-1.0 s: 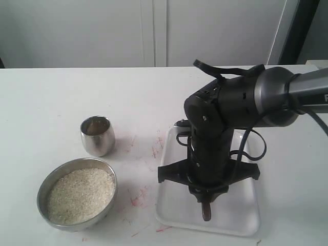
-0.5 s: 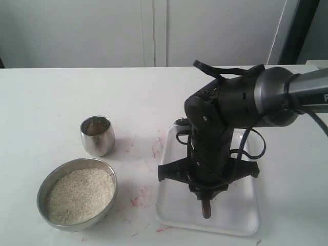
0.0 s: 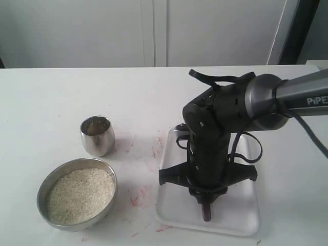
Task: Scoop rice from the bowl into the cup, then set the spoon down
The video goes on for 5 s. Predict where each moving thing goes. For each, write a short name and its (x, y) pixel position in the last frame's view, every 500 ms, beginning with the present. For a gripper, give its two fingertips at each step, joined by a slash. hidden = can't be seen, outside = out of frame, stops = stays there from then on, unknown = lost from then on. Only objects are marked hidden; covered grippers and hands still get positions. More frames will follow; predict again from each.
robot's right gripper: (200, 199)/(209, 198) (199, 199)/(208, 198) (194, 199)/(212, 198) (192, 198)/(218, 197) (188, 160)/(215, 162) (205, 123)/(216, 123) (242, 78)/(242, 78) (313, 111)/(313, 111) outside outside outside

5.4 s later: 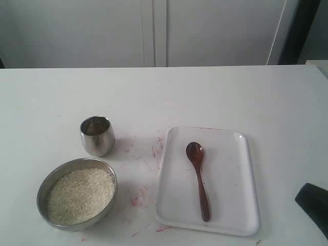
robot's right gripper: (301, 194)/(301, 194) (295, 201)/(295, 201) (292, 209)/(292, 209) (291, 209)/(291, 209) (291, 209)/(291, 209) (295, 205)/(295, 205) (321, 184)/(321, 184) outside outside stops

